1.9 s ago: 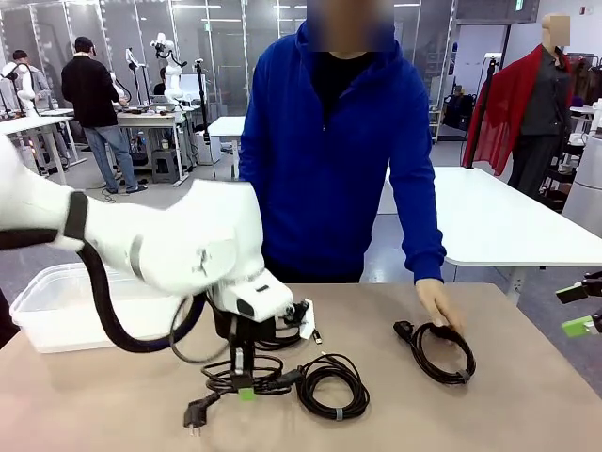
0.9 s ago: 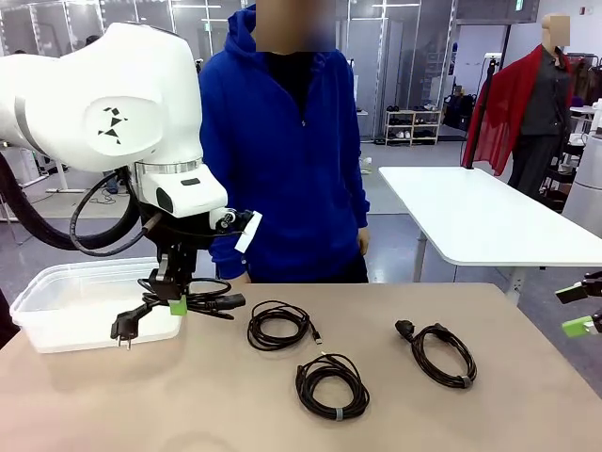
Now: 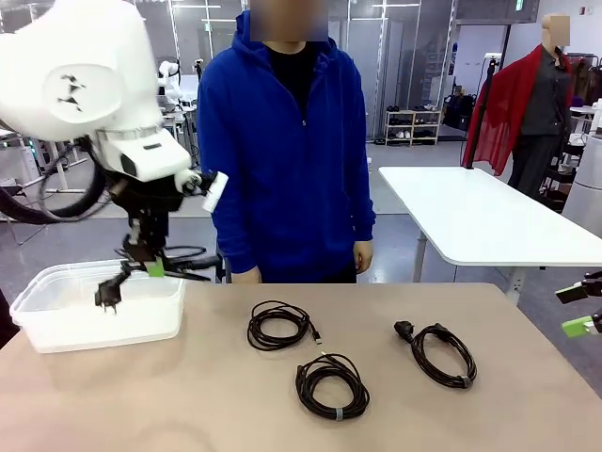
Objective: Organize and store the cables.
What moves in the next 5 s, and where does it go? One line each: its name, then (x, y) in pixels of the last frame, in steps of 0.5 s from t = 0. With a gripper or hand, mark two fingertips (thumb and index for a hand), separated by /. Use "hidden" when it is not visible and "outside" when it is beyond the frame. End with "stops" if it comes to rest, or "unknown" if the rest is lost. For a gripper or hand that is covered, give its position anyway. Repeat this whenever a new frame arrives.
black power cord with plug: (161, 266) (114, 237) (84, 238) (68, 239) (71, 242) (78, 256) (84, 274) (92, 295) (96, 308) stops
hand on the left: (260, 282)/(254, 291) (268, 271)/(264, 279) (275, 268)/(270, 276) (269, 270)/(263, 278) (242, 280)/(237, 287) (265, 274)/(260, 282) outside outside outside outside (235, 265)/(231, 273)
hand on the right: (357, 263)/(357, 273) (356, 261)/(356, 272) (344, 253)/(344, 262) (325, 244)/(325, 253) (294, 235)/(296, 244) (296, 238)/(301, 248) outside outside outside outside (320, 263)/(318, 270)
robot's left gripper: (154, 271)/(157, 265) (103, 244)/(108, 238) (60, 232)/(63, 227) (65, 243)/(67, 238) (65, 245)/(67, 240) (71, 261)/(73, 257) (79, 277)/(81, 273) (88, 303)/(91, 297) (86, 306)/(96, 288) (83, 303)/(96, 281) (80, 301)/(94, 279)

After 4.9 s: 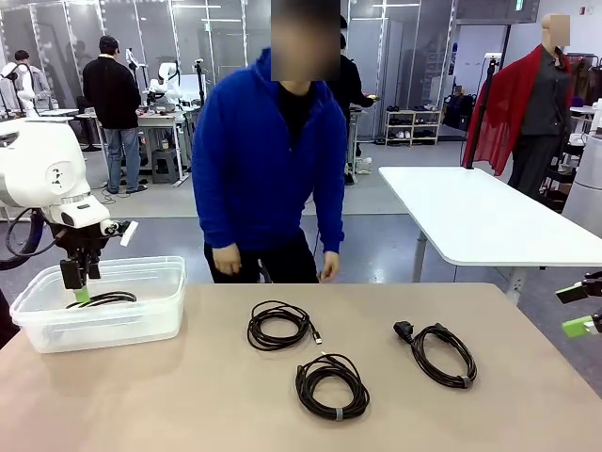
coiled black USB cable: (280, 326) (280, 326) (280, 326) (280, 326) (280, 326) (280, 326) (280, 326) (280, 321) (302, 288) (334, 245) (368, 214)
hand on the left: (239, 266)/(235, 274) (219, 259)/(214, 267) (227, 258)/(224, 267) (283, 234)/(280, 242) (314, 230)/(311, 237) (299, 207)/(298, 217) (299, 208)/(302, 216) (269, 218)/(271, 227) (270, 227)/(273, 235) (290, 232)/(292, 239) (351, 196)/(351, 204)
hand on the right: (324, 274)/(323, 282) (306, 218)/(298, 222) (294, 209)/(286, 214) (297, 225)/(292, 233) (318, 227)/(314, 235) (330, 231)/(324, 238) (301, 271)/(303, 281) (282, 300)/(280, 309) (304, 271)/(305, 280) (336, 230)/(345, 239) (365, 198)/(372, 206)
robot's left gripper: (81, 301)/(94, 279) (81, 301)/(95, 279) (82, 301)/(95, 279) (82, 301)/(95, 279) (81, 292)/(96, 270) (66, 269)/(78, 245) (57, 267)/(67, 239) (19, 260)/(29, 229) (23, 258)/(30, 228) (11, 252)/(15, 224) outside

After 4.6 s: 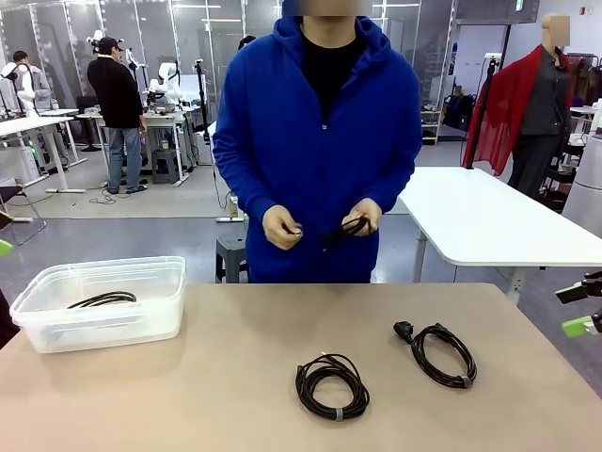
coiled black USB cable: (344, 235) (373, 208) (357, 202) (328, 202) (298, 201) (279, 197) (279, 200) (280, 204) (280, 206) (280, 202) (280, 190)
hand on the left: (299, 231)/(300, 236) (364, 187)/(364, 196) (353, 182)/(349, 189) (328, 184)/(330, 194) (304, 187)/(311, 200) (286, 184)/(296, 200) (282, 183)/(286, 196) (283, 185)/(281, 193) (282, 186)/(277, 192) (278, 187)/(275, 194) (279, 179)/(276, 187)
hand on the right: (344, 222)/(355, 232) (371, 192)/(376, 200) (360, 186)/(360, 200) (335, 181)/(333, 192) (309, 176)/(306, 185) (288, 172)/(284, 181) (289, 178)/(285, 188) (285, 186)/(282, 196) (280, 191)/(277, 202) (281, 188)/(276, 198) (284, 173)/(279, 185)
robot's left gripper: (4, 253)/(8, 225) outside outside outside stops
robot's right gripper: (557, 300)/(562, 329) (557, 300)/(562, 329) (557, 300)/(562, 329) (557, 300)/(562, 329) (557, 300)/(562, 329) (557, 300)/(562, 329) (557, 300)/(562, 329) (551, 298)/(557, 328) (520, 295)/(533, 330) (504, 303)/(520, 339) (481, 324)/(498, 359)

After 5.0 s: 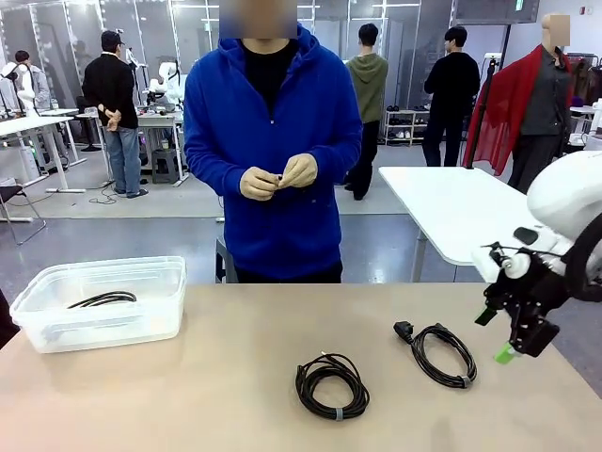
black power cord with plug: (440, 355) (440, 355) (440, 355) (440, 355) (440, 355) (441, 356) (443, 357) (447, 351) (448, 322) (445, 303) (417, 280)
coiled black USB cable: (280, 190) (280, 180) (277, 181) (278, 180) (279, 178) (279, 178) (279, 178) (278, 179) (280, 180) (282, 182) (280, 188)
hand on the left: (279, 179)/(276, 187) (274, 165)/(270, 171) (272, 166)/(269, 172) (274, 165)/(271, 172) (277, 164)/(273, 172) (278, 162)/(276, 171) (277, 164)/(276, 172) (277, 164)/(277, 171) (280, 171)/(278, 177) (284, 176)/(281, 182) (280, 182)/(282, 190)
hand on the right: (284, 173)/(279, 185) (290, 165)/(280, 178) (279, 162)/(273, 173) (279, 163)/(275, 172) (279, 164)/(277, 172) (280, 162)/(280, 170) (280, 165)/(280, 172) (280, 170)/(280, 177) (281, 171)/(283, 179) (287, 171)/(286, 177) (288, 179)/(284, 184)
robot's right gripper: (481, 324)/(498, 359) (467, 346)/(484, 379) (462, 355)/(479, 388) (458, 364)/(476, 399) (459, 376)/(477, 408) (461, 385)/(470, 400) (464, 388)/(466, 392) (465, 382)/(468, 388) (462, 335)/(465, 341) (456, 312)/(458, 318) (429, 282)/(431, 287)

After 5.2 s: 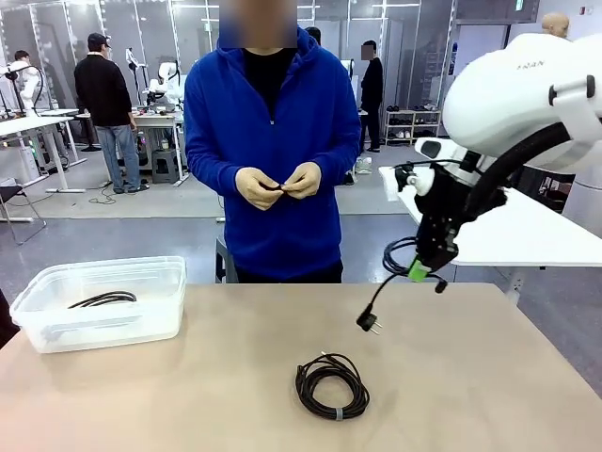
black power cord with plug: (404, 269) (364, 266) (362, 266) (353, 268) (310, 278) (266, 287) (256, 299) (245, 312) (246, 352) (247, 369) (246, 375)
coiled black USB cable: (279, 191) (289, 200) (311, 210) (355, 223) (373, 224) (391, 225) (393, 227) (395, 230) (408, 248) (429, 284) (446, 326)
hand on the left: (277, 186)/(281, 193) (289, 194)/(290, 202) (306, 207)/(308, 216) (352, 218)/(351, 227) (370, 218)/(369, 227) (388, 218)/(386, 228) (390, 221)/(388, 230) (392, 223)/(390, 233) (396, 243)/(395, 255) outside outside
hand on the right: (287, 183)/(283, 188) (295, 192)/(293, 199) (320, 202)/(322, 215) (366, 210)/(368, 219) (382, 212)/(386, 223) (397, 215)/(404, 227) (398, 219)/(401, 231) (400, 224)/(397, 235) (409, 236)/(415, 250) (432, 273)/(451, 286) (455, 317)/(477, 328)
robot's right gripper: (409, 272)/(410, 277) (368, 270)/(370, 276) (370, 271)/(371, 276) (369, 270)/(370, 275) (311, 272)/(312, 277) (270, 286)/(270, 291) (247, 291)/(247, 296) (240, 318)/(239, 323) (239, 371)/(238, 375) (236, 377)/(233, 387) (236, 369)/(231, 387)

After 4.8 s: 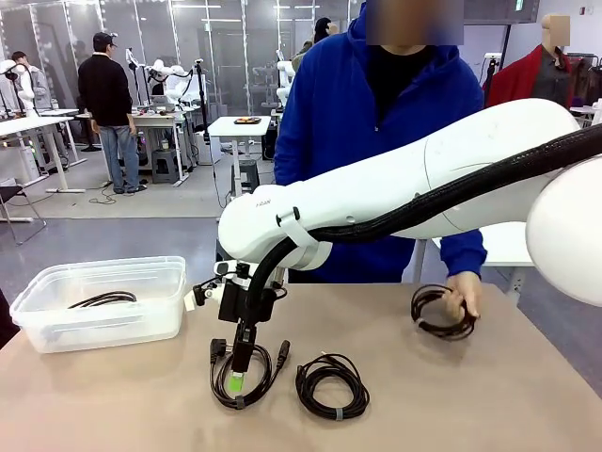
coiled black USB cable: (443, 313) (450, 346) stops
hand on the left: outside outside outside outside (266, 282)/(262, 290) (259, 280)/(254, 289) (268, 278)/(263, 287) (277, 277)/(273, 285) (268, 278)/(263, 286) (246, 278)/(242, 286) (215, 279)/(211, 288)
hand on the right: (451, 303)/(473, 315) (459, 337)/(483, 349) (483, 312)/(499, 330) (434, 286)/(445, 300) (386, 259)/(390, 270) (381, 262)/(381, 271) (386, 271)/(387, 280) (384, 277)/(387, 286) (373, 278)/(375, 287) (343, 279)/(345, 288) (313, 279)/(315, 288)
robot's left gripper: outside outside outside outside outside outside outside outside outside (56, 312)/(71, 269) (117, 375)/(143, 329)
robot's right gripper: (236, 369)/(231, 387) (236, 367)/(230, 387) (233, 350)/(226, 371) (256, 306)/(255, 331) (291, 278)/(288, 306) (345, 281)/(333, 312) (391, 267)/(375, 298) (445, 258)/(432, 289) (514, 252)/(513, 282) (559, 258)/(567, 294) (593, 250)/(596, 285)

